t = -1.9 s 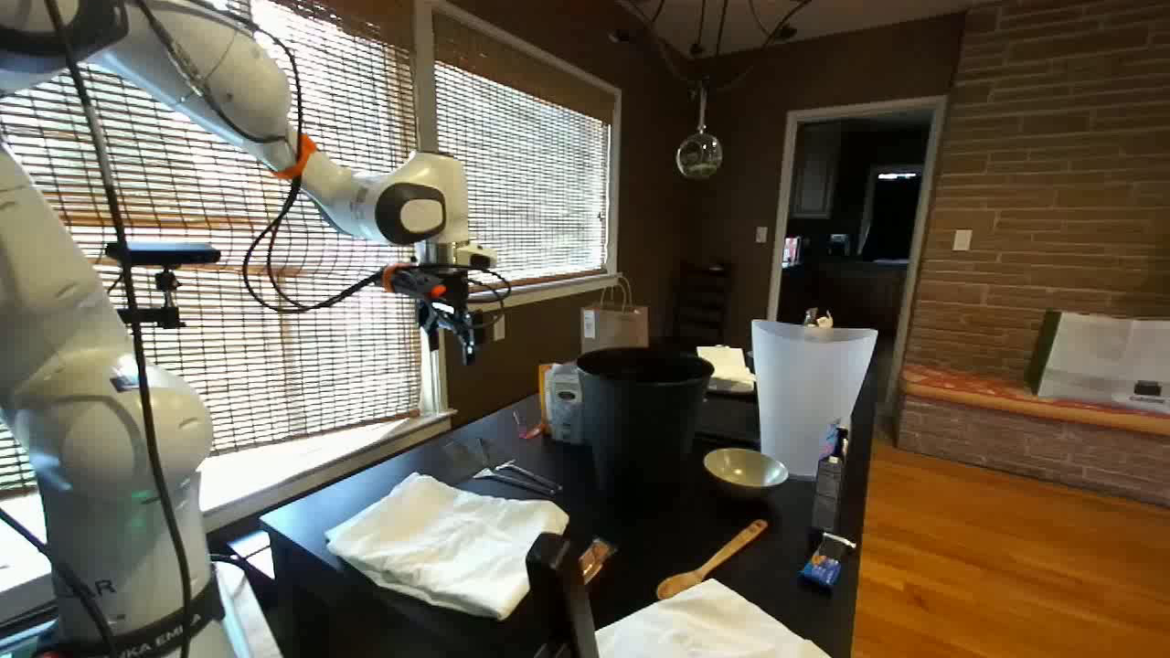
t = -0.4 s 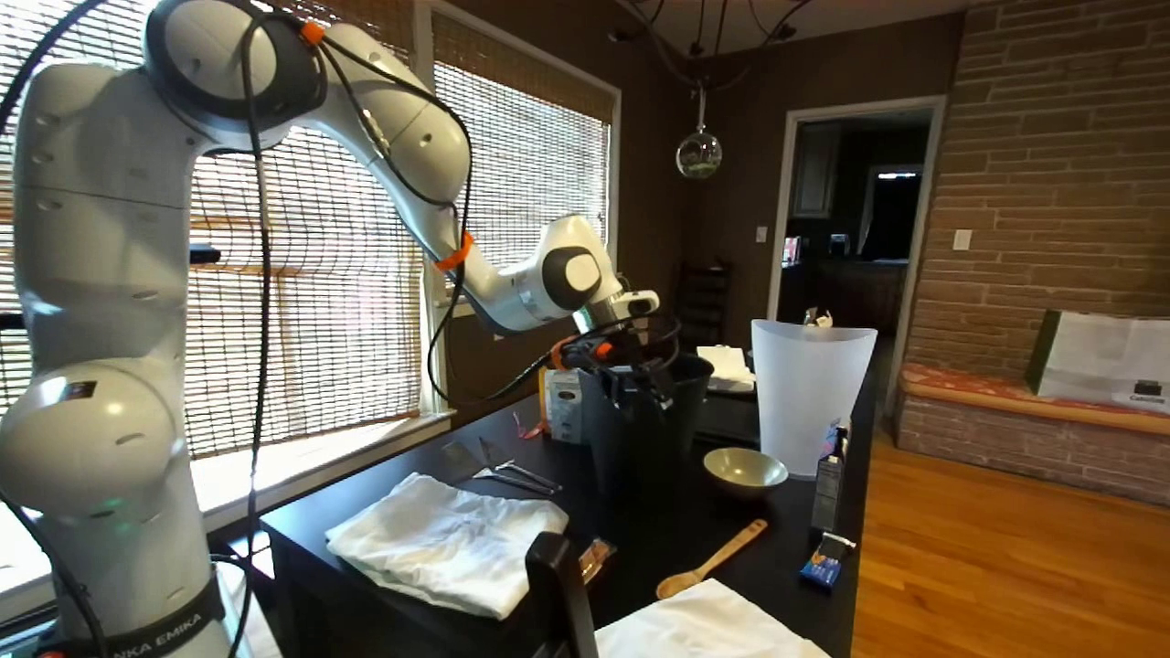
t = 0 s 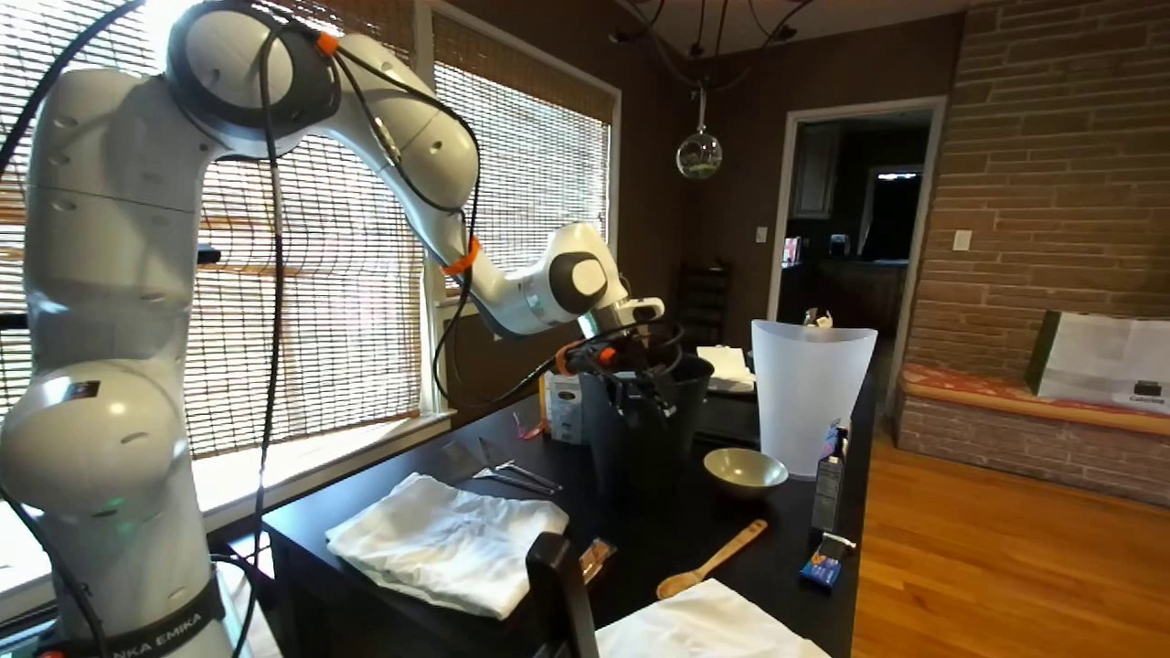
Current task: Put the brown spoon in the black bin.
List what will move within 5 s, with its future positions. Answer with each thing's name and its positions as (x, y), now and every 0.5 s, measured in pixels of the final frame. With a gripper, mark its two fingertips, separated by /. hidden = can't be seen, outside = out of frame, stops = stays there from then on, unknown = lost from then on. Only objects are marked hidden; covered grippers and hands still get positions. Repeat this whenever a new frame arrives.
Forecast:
gripper: (673, 427)/(638, 426) (700, 493)/(667, 482) (711, 525)/(676, 498) (722, 555)/(685, 523) (722, 574)/(687, 543) (713, 569)/(697, 556) (708, 563)/(704, 560) (727, 564)/(701, 546) (738, 572)/(694, 545) (732, 578)/(695, 555) (724, 576)/(709, 568)

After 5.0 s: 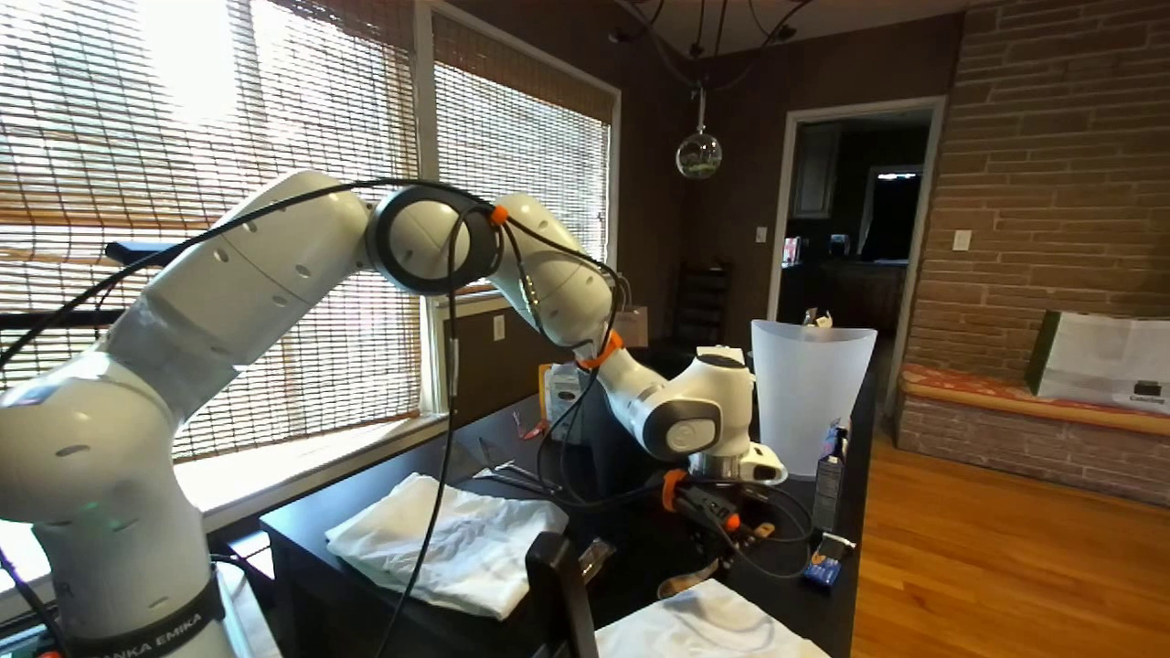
brown wooden spoon: (713, 563) (713, 563) (722, 511) (730, 462) (735, 424) (737, 376) (737, 345) (730, 340) (713, 341) (689, 342) (682, 340)
gripper: (724, 576)/(709, 568) (720, 573)/(712, 568) (726, 522)/(717, 520) (738, 466)/(728, 466) (751, 420)/(742, 422) (748, 356)/(740, 361) (742, 339)/(735, 345) (740, 338)/(734, 345) (719, 338)/(714, 345) (692, 341)/(690, 347) (677, 346)/(678, 351)

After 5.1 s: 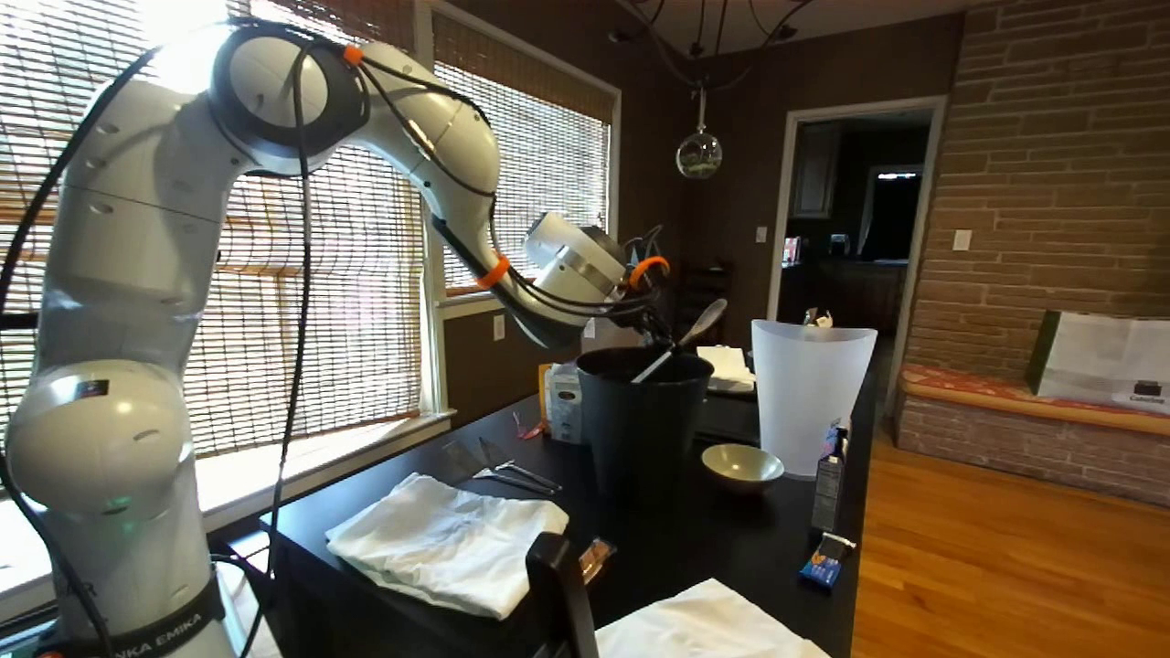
brown wooden spoon: (682, 340) (682, 335) (680, 356) (674, 381) (671, 390) (669, 402) hidden hidden hidden hidden hidden
gripper: (677, 346)/(679, 351) (677, 343)/(680, 348) (673, 366)/(675, 370) (672, 388)/(674, 393) (670, 391)/(672, 396) (673, 390)/(674, 396) (675, 385)/(680, 399) (673, 372)/(679, 401) (683, 342)/(686, 373) (701, 328)/(689, 361) (703, 318)/(675, 347)

